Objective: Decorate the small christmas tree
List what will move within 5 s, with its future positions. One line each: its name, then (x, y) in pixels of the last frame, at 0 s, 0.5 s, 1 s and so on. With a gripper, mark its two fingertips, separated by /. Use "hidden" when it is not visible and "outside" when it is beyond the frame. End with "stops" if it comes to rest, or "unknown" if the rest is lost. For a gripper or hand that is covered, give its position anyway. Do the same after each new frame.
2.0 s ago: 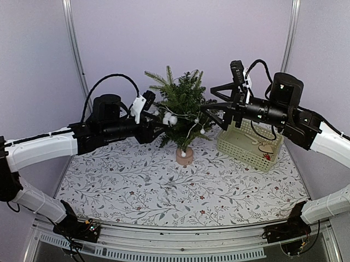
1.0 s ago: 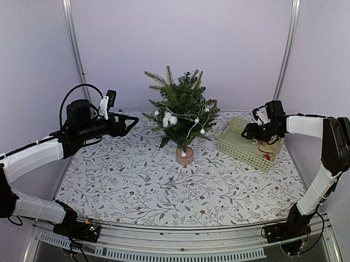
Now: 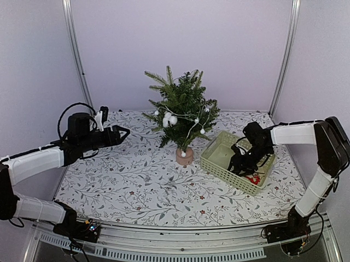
red reindeer ornament: (253, 179) (253, 179) (244, 171) (239, 165) (238, 164) (238, 165) (240, 163) (245, 157) (245, 145) (232, 143) (213, 147)
wooden heart ornament: (250, 170) hidden (235, 158) stops
robot's left gripper: (118, 134)/(129, 132) (113, 133)/(123, 131) (116, 136)/(125, 134) (117, 134)/(127, 132) (117, 133)/(127, 131) (117, 131)/(127, 129) (117, 132)/(127, 130) (114, 128)/(124, 127) (109, 124)/(119, 127) (118, 132)/(126, 142) (154, 148)/(160, 165)
robot's right gripper: (228, 173)/(237, 175) (240, 173)/(251, 173) (242, 177)/(249, 177) (227, 152)/(233, 153) (247, 159)/(252, 160) (243, 160)/(247, 161) (245, 159)/(245, 159) (251, 147)/(251, 147) (252, 132)/(252, 132) (237, 123)/(237, 123) (213, 133)/(213, 133)

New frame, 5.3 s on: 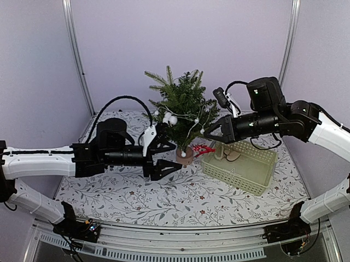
red reindeer ornament: (203, 150) (201, 150) (198, 151) (200, 152) (204, 152) (204, 151) (204, 151) (201, 151) (198, 148) (196, 150) (196, 151)
robot's left gripper: (176, 148)/(181, 167) (192, 140)/(198, 156) (202, 144)/(205, 151) (203, 150)/(204, 150) (208, 148)/(209, 149) (209, 147)/(209, 147) (208, 145)/(208, 145) (205, 146)/(205, 146) (203, 142)/(203, 142) (199, 145)/(199, 145) (198, 145)/(199, 147)
robot's right gripper: (204, 135)/(204, 135) (200, 131)/(200, 131) (201, 131)/(201, 131) (205, 136)/(205, 136) (212, 136)/(212, 136) (215, 136)/(215, 136) (214, 135)/(214, 135) (211, 137)/(211, 137) (210, 137)/(210, 137) (209, 135)/(212, 135) (209, 135)/(213, 134)

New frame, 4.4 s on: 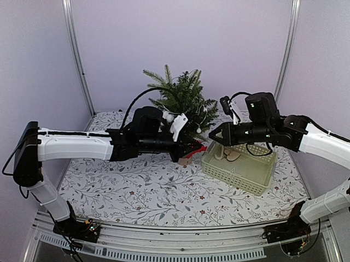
red reindeer ornament: (196, 150) (196, 151) (197, 153) (198, 157) (200, 156) (200, 157) (200, 157) (200, 158) (191, 154) (171, 147) (146, 136)
robot's left gripper: (200, 145)/(200, 145) (198, 145)/(199, 146) (192, 145)/(196, 151) (169, 148)/(176, 157) (139, 155)/(147, 154) (158, 157)/(164, 153) (169, 161)/(174, 155) (174, 161)/(178, 156) (176, 154)/(177, 152) (171, 145)/(173, 143) (167, 141)/(168, 140)
robot's right gripper: (209, 136)/(211, 135) (209, 135)/(213, 134) (209, 134)/(213, 134) (216, 127)/(222, 127) (229, 127)/(235, 130) (234, 125)/(239, 128) stops

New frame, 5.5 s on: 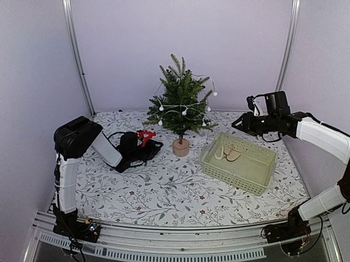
red reindeer ornament: (146, 136) (146, 135) (146, 134) hidden hidden hidden (143, 102) stops
wooden heart ornament: (233, 156) (233, 156) (233, 156) (233, 156) (233, 156) (233, 156) (232, 155) (231, 155) (231, 153) (225, 148) (206, 147)
robot's left gripper: (160, 148)/(162, 144) (177, 157)/(180, 152) (177, 154)/(179, 148) (169, 146)/(170, 143) (162, 140)/(165, 136) (149, 128)/(154, 121) (137, 123)/(143, 117) (131, 123)/(138, 117) (128, 123)/(136, 118) (128, 119)/(137, 120) (147, 136)/(154, 150)
robot's right gripper: (232, 125)/(237, 127) (232, 124)/(237, 127) (232, 124)/(237, 127) (231, 126)/(236, 128) (231, 133)/(236, 135) (232, 150)/(238, 152) (227, 154)/(233, 156) (227, 151)/(232, 153) (228, 152)/(228, 152) (233, 137)/(233, 137) (216, 136)/(216, 136)

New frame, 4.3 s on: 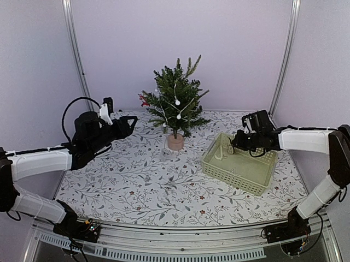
wooden heart ornament: (231, 148) (213, 147) (194, 146) (176, 145) (172, 148) (190, 134) (188, 138) (166, 146) (157, 143) (156, 141) (157, 140)
robot's left gripper: (127, 121)/(136, 118) (135, 124)/(143, 133) (158, 140)/(165, 154) (149, 124)/(153, 130) (140, 125)/(143, 129) (145, 119)/(148, 123) (148, 118)/(150, 121) (141, 122)/(143, 126) (140, 124)/(142, 128) (141, 124)/(144, 127) (146, 117)/(148, 121)
robot's right gripper: (232, 143)/(232, 143) (224, 137)/(224, 137) (192, 136)/(192, 136) (178, 139)/(178, 139) (172, 142)/(172, 142) (191, 127)/(191, 127) (191, 131)/(191, 131) (168, 140)/(168, 140) (157, 138)/(157, 138) (160, 132)/(160, 132) (159, 134)/(159, 134)

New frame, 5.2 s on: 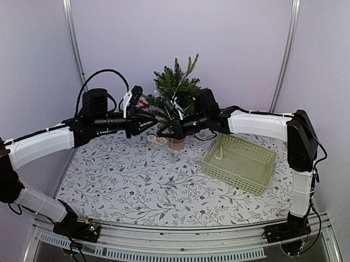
wooden heart ornament: (157, 140) (157, 140) (158, 140) (159, 139) (159, 140) (162, 144) (159, 143) stops
robot's left gripper: (155, 118)/(157, 122) (161, 123)/(162, 125) (162, 123)/(162, 123) (156, 120)/(156, 120) (154, 120)/(154, 120) (153, 119)/(156, 122) (141, 115)/(148, 120) (132, 117)/(140, 121) (130, 117)/(138, 119) (128, 119)/(136, 120) (127, 120)/(135, 121)
robot's right gripper: (159, 134)/(159, 134) (159, 134)/(159, 134) (160, 134)/(160, 134) (161, 134)/(161, 134) (161, 133)/(161, 133) (163, 139)/(163, 139) (164, 143)/(169, 140) (194, 126)/(200, 126) (207, 115)/(212, 119) (201, 113)/(205, 117) (188, 123)/(191, 126)

